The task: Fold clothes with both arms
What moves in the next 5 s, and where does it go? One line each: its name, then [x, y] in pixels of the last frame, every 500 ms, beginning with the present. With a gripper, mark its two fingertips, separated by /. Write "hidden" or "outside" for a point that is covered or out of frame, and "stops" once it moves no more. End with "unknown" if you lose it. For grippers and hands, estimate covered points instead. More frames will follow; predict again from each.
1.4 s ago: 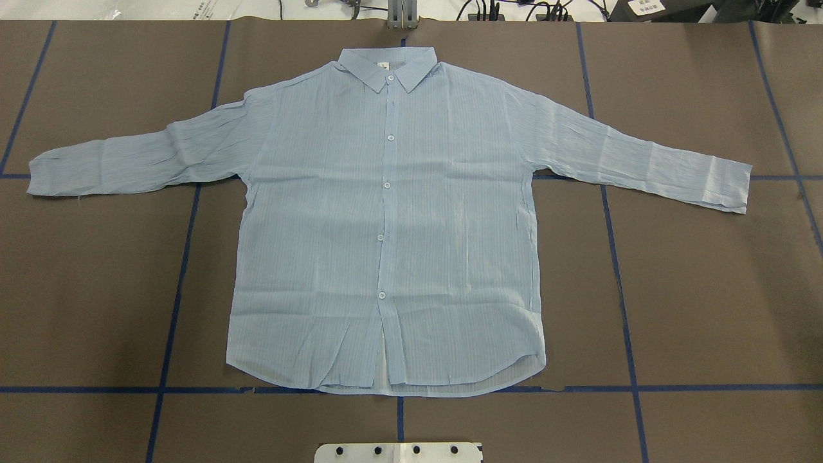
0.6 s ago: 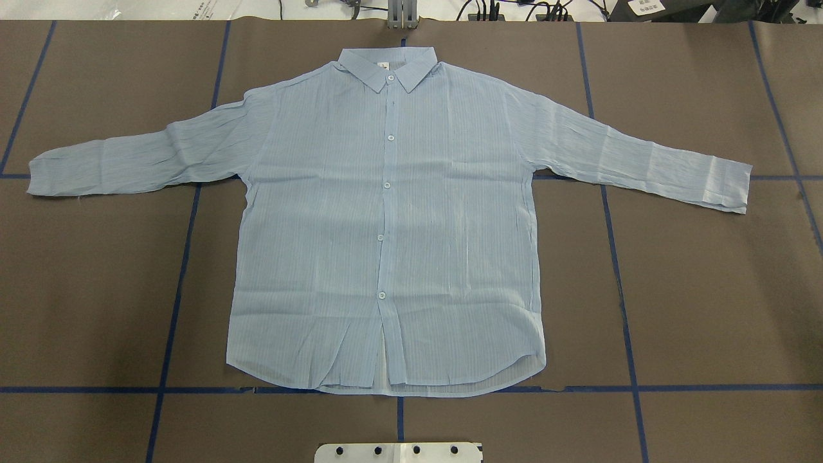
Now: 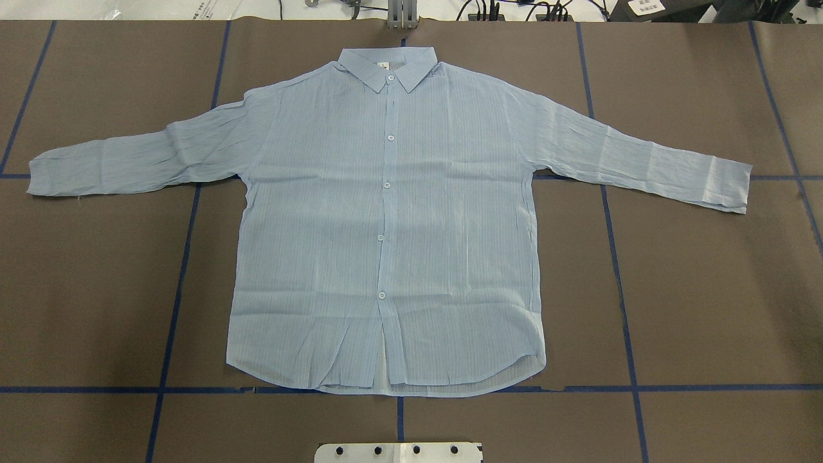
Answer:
robot's right gripper: outside outside outside [785, 159]/outside [759, 167]/[796, 163] [745, 167]/[782, 161] [738, 172]/[772, 166] [733, 172]/[763, 167] [742, 172]/[748, 171] [736, 164]/[736, 164] [671, 151]/[672, 151]

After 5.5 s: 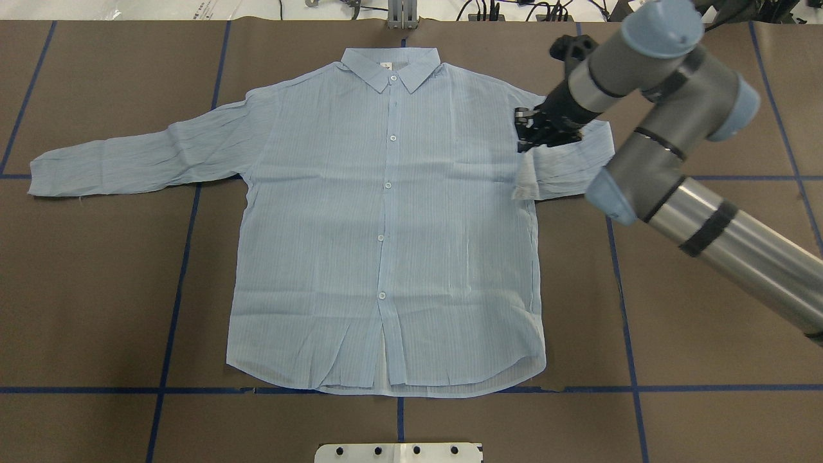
robot's left gripper: outside outside outside outside outside outside outside/[24, 165] [8, 175]/[49, 174] [7, 183]/[46, 181] [11, 187]/[50, 184] [18, 192]/[52, 190]
robot's right gripper: [521, 148]/[522, 148] [370, 127]/[371, 128] [307, 132]/[308, 132] [296, 134]/[312, 140] [263, 133]/[309, 154] [325, 137]/[368, 159] [408, 144]/[448, 167] [427, 147]/[467, 170] [434, 150]/[474, 173] [441, 153]/[481, 176] [441, 154]/[481, 176]

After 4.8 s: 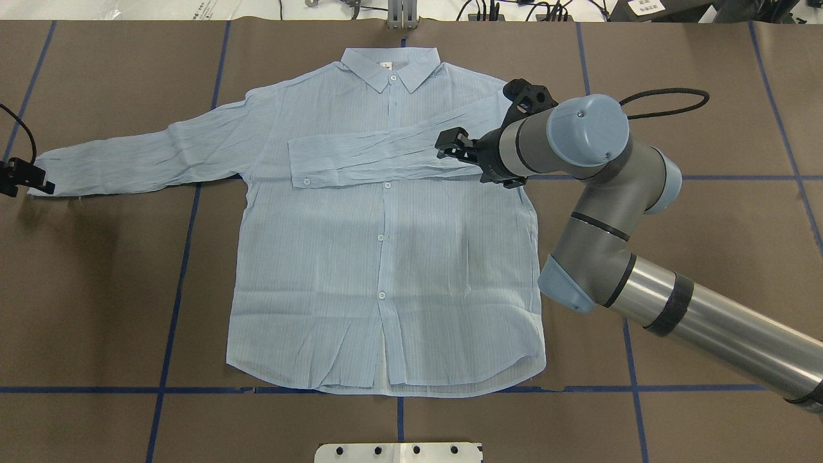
light blue button-up shirt: [360, 221] [361, 221] [363, 222] [372, 224] [381, 227] [387, 232] stops
robot's left gripper: [16, 191]/[52, 189] [35, 194]/[50, 192] [58, 179]/[58, 179] [135, 116]/[136, 116] [308, 118]/[308, 118] [430, 118]/[431, 118] [457, 126]/[462, 124] [454, 132]/[490, 113] [371, 170]/[415, 148] [291, 190]/[334, 178] [260, 194]/[303, 185]
robot's right gripper: [441, 154]/[481, 176] [441, 155]/[480, 177] [440, 155]/[480, 177] [455, 157]/[495, 178] [520, 155]/[560, 171] [564, 155]/[605, 169] [582, 152]/[623, 167] [579, 152]/[620, 167] [534, 198]/[576, 220] [500, 305]/[545, 330] [514, 346]/[560, 370]

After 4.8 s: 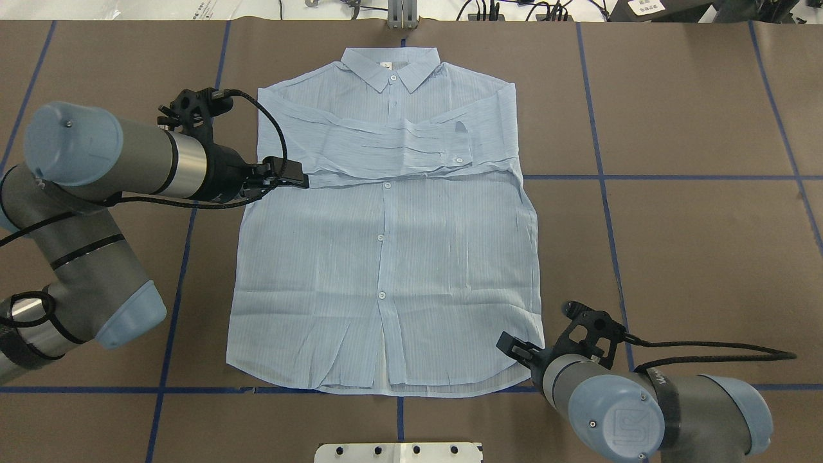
light blue button-up shirt: [388, 233] [388, 233] [388, 233] [389, 233] [390, 234] [391, 235] [391, 235] [391, 235] [391, 235] [389, 237] [387, 251]
robot's left gripper: [263, 193]/[306, 184] [259, 194]/[301, 185] [257, 192]/[300, 183] [233, 201]/[276, 192] [205, 233]/[249, 222] [218, 308]/[262, 292] [228, 346]/[268, 332] [225, 356]/[262, 342] [233, 361]/[251, 355] [227, 363]/[228, 363] [224, 382]/[225, 382]
robot's right gripper: [512, 342]/[557, 366] [518, 348]/[560, 370] [532, 354]/[545, 361] [540, 358]/[540, 359] [555, 363]/[555, 364] [553, 366]/[553, 366] [551, 367]/[551, 367] [549, 368]/[550, 368] [546, 368]/[546, 368] [543, 368]/[543, 368] [537, 388]/[537, 388]

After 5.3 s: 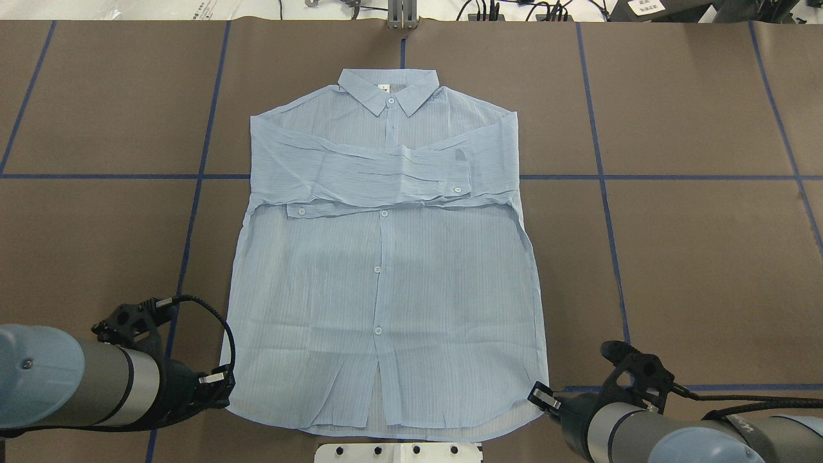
light blue button-up shirt: [387, 261] [386, 244] [386, 226] [381, 189] [384, 180] [385, 170] [385, 166] stops
robot's left gripper: [224, 397]/[224, 397] [241, 369]/[241, 369] [234, 260]/[234, 260] [205, 202]/[205, 201] [224, 157]/[224, 157] [231, 121]/[231, 121] [239, 107]/[239, 107] [244, 103]/[244, 103] [243, 102]/[245, 102] [236, 100]/[253, 93] [231, 101]/[249, 94]
robot's right gripper: [543, 401]/[543, 401] [548, 361]/[548, 361] [538, 275]/[538, 276] [536, 200]/[536, 200] [530, 152]/[530, 153] [522, 116]/[522, 116] [526, 100]/[526, 101] [525, 102]/[525, 102] [521, 103]/[522, 104] [501, 92]/[514, 110] [511, 152]/[530, 174]

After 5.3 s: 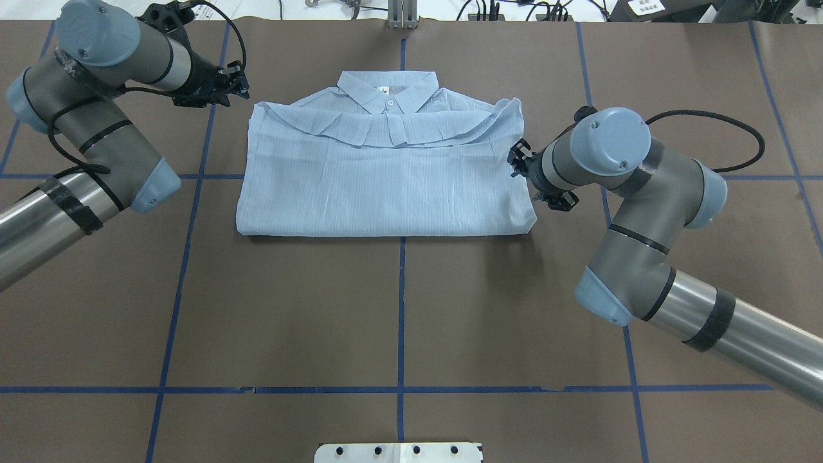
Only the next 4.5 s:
light blue button-up shirt: [387, 163] [387, 163] [387, 163] [387, 163] [387, 163] [387, 163] [387, 163] [386, 163] [389, 167] [438, 224]
robot's left gripper: [229, 102]/[247, 95] [227, 95]/[244, 88] [227, 94]/[245, 87] [227, 95]/[245, 88] [228, 96]/[246, 89] [228, 97]/[247, 89] [228, 97]/[247, 90] [228, 98]/[247, 91] [230, 97]/[249, 90] [252, 109]/[271, 100]
robot's right gripper: [516, 174]/[536, 195] [519, 190]/[539, 211] [524, 206]/[533, 215] [533, 216]/[533, 216] [533, 217]/[533, 217] [521, 212]/[538, 228] [520, 214]/[540, 232] [528, 222]/[528, 223] [532, 227]/[533, 228] [569, 323]/[569, 323]

